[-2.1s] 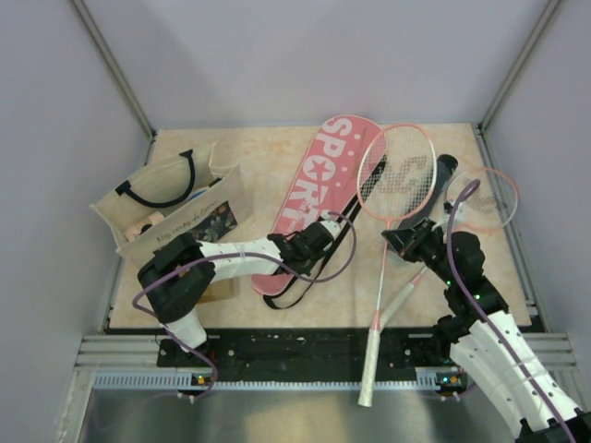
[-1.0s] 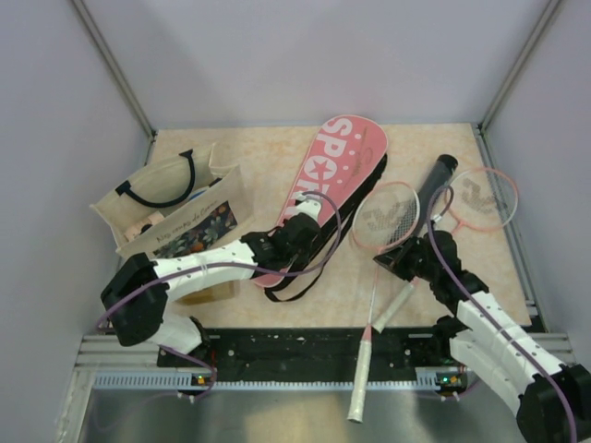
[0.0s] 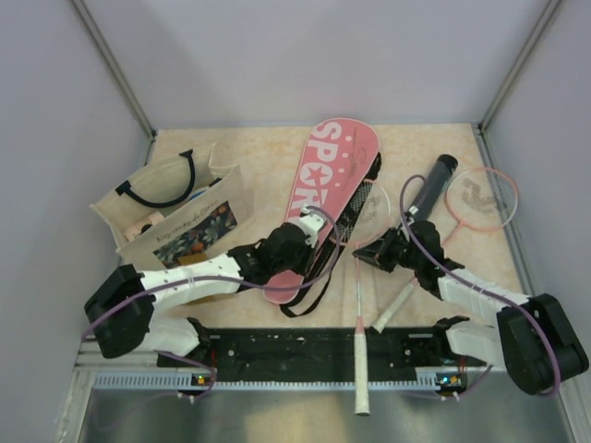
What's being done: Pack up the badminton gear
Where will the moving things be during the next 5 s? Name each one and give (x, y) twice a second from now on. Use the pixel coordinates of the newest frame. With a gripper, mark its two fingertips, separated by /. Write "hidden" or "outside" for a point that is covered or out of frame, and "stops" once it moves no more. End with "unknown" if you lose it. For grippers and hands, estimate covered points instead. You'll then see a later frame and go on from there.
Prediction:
pink badminton racket: (357, 275) (351, 258) (340, 240) (331, 224) (325, 217) (318, 215) hidden hidden hidden hidden hidden
pink SPORT racket bag: (327, 203) (325, 209) (323, 215) (321, 220) (319, 220) (316, 219) (314, 219) (312, 218) (309, 218) stops
robot's left gripper: (314, 257)/(314, 257) (317, 263)/(317, 263) (322, 271)/(322, 271) (316, 278)/(316, 278) (311, 277)/(311, 277) (310, 275)/(310, 275) (311, 270)/(311, 270) (306, 276)/(311, 278) (305, 277)/(310, 278) (306, 277)/(311, 278) (299, 238)/(327, 250)
robot's right gripper: (354, 253)/(354, 253) (347, 235)/(347, 235) (340, 221)/(340, 222) (332, 207)/(332, 207) (333, 198)/(333, 198) (325, 193)/(325, 193) (324, 192)/(324, 192) (322, 193)/(325, 197) (325, 203)/(335, 210) (361, 196)/(371, 206) (436, 207)/(444, 220)

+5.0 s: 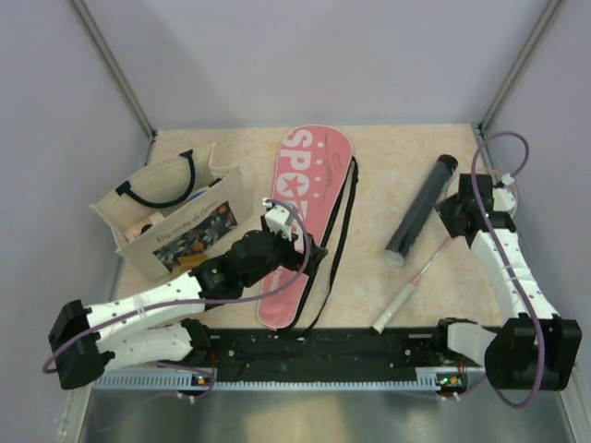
pink badminton racket: (451, 237) (451, 237) (451, 238) (451, 238) (449, 230) (436, 202) (382, 199) (353, 206) (354, 206) (354, 209) (354, 212)
robot's left gripper: (298, 237)/(326, 250) (269, 232)/(298, 250) (263, 234)/(293, 251) (257, 231)/(288, 246) (256, 233)/(288, 249) (260, 235)/(290, 251) (270, 241)/(298, 253) (298, 266)/(318, 271) (316, 274)/(328, 276) (317, 284)/(332, 286) (322, 288)/(331, 290)
robot's right gripper: (439, 210)/(446, 222) (435, 254)/(441, 265) (430, 253)/(434, 261) (434, 259)/(435, 259) (445, 246)/(445, 246) (433, 209)/(433, 209) (382, 202)/(382, 202) (352, 208)/(352, 209) (346, 214)/(346, 214) (348, 224)/(348, 224) (347, 225)/(347, 225)

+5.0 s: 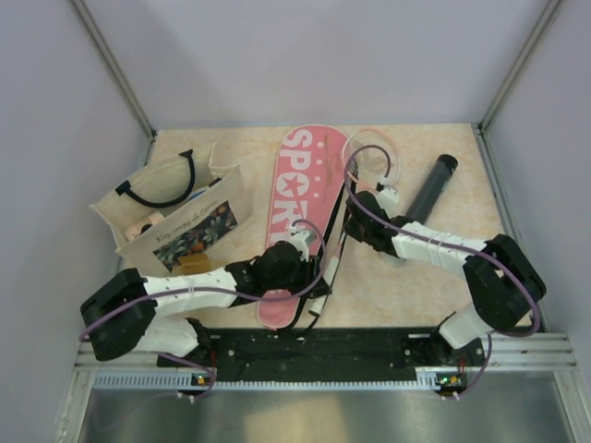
pink badminton racket: (354, 212) (364, 217) (363, 215) (353, 210) (352, 209) (351, 205) (354, 191) (364, 212) (376, 235) (376, 250) (373, 262)
black shuttlecock tube: (421, 209) (422, 210) (431, 214) (441, 220) (446, 221) (441, 220) stops
robot's left gripper: (323, 289)/(331, 291) (326, 289)/(332, 289) (324, 283)/(329, 281) (316, 279)/(320, 277) (314, 280)/(319, 277) (312, 281)/(317, 279) (295, 267)/(310, 267) (289, 258)/(308, 262) (294, 266)/(313, 276) (303, 267)/(305, 267) (308, 268)/(308, 268)
robot's right gripper: (347, 226)/(347, 226) (352, 223)/(359, 227) (349, 216)/(357, 223) (350, 207)/(354, 212) (347, 208)/(351, 214) (341, 204)/(341, 204) (343, 194)/(343, 194) (364, 234)/(365, 234) (370, 243)/(370, 243) (370, 250)/(370, 250) (365, 266)/(365, 266)

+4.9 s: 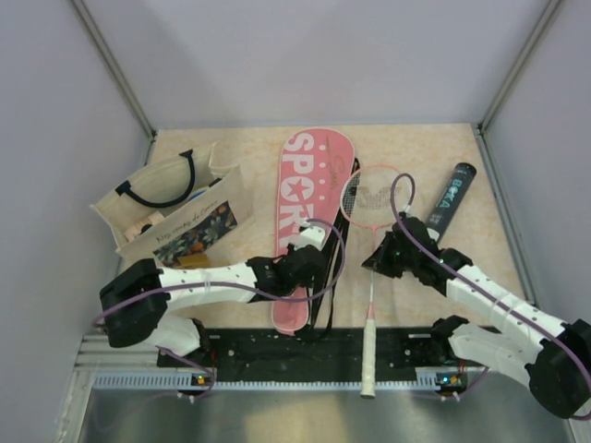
pink badminton racket: (373, 261) (374, 263) (371, 266) (353, 267) (335, 248) (320, 229) (314, 223) (308, 223) (309, 228) (307, 232) (307, 233)
robot's left gripper: (308, 268)/(308, 268) (307, 268)/(307, 268) (307, 269)/(307, 269) (312, 269)/(312, 269) (317, 274)/(317, 274) (307, 275)/(307, 275) (307, 270)/(307, 270) (304, 269)/(304, 269) (305, 274)/(309, 273) (302, 275)/(312, 275) (278, 271)/(294, 270)
robot's right gripper: (365, 265)/(365, 265) (370, 268)/(371, 268) (362, 268)/(362, 268) (343, 269)/(344, 269) (326, 250)/(326, 250) (310, 228)/(310, 228) (306, 216)/(306, 216) (302, 217)/(302, 217) (308, 219)/(317, 224) (318, 252)/(329, 257) (313, 268)/(326, 274)

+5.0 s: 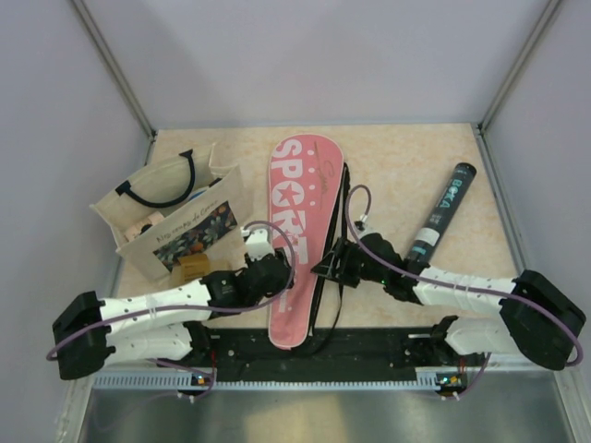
pink SPORT racket bag: (306, 231) (306, 230) (307, 230) (307, 227) (307, 227) (307, 227) (307, 227) (308, 227) (315, 225) (329, 210) (331, 199)
robot's left gripper: (276, 272)/(292, 270) (265, 285)/(281, 282) (273, 290)/(289, 288) (276, 297)/(292, 295) (273, 296)/(289, 295) (276, 293)/(291, 293) (270, 290)/(284, 289) (271, 291)/(283, 289) (276, 278)/(292, 279) (284, 263)/(298, 279) (283, 263)/(294, 280)
robot's right gripper: (312, 270)/(325, 276) (300, 298)/(307, 300) (310, 295)/(310, 296) (309, 291)/(311, 292) (324, 263)/(336, 270) (325, 256)/(340, 262) (320, 253)/(336, 257) (312, 251)/(322, 255) (323, 249)/(323, 249) (333, 227)/(334, 227) (335, 222)/(335, 222)

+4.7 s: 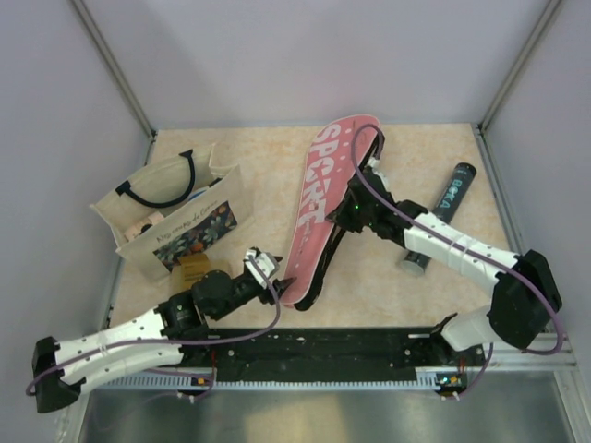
pink SPORT racket bag: (331, 205) (331, 195) (331, 192) (332, 190) (333, 187) (331, 188) (325, 189) (321, 193) (318, 197) stops
robot's left gripper: (283, 259)/(296, 277) (284, 263)/(295, 285) (296, 249)/(308, 273) (302, 239)/(315, 261) (299, 240)/(300, 241) (291, 237)/(291, 237) (282, 235)/(282, 235) (274, 238)/(274, 238) (273, 243)/(273, 243) (270, 245)/(270, 245) (270, 249)/(270, 249)
robot's right gripper: (330, 218)/(330, 218) (331, 208)/(331, 208) (329, 209)/(329, 209) (327, 209)/(327, 209) (325, 214)/(325, 214) (327, 212)/(334, 216) (383, 184)/(394, 187) (390, 188)/(401, 195) (372, 192)/(381, 201) (370, 186)/(370, 186) (369, 158)/(369, 159)

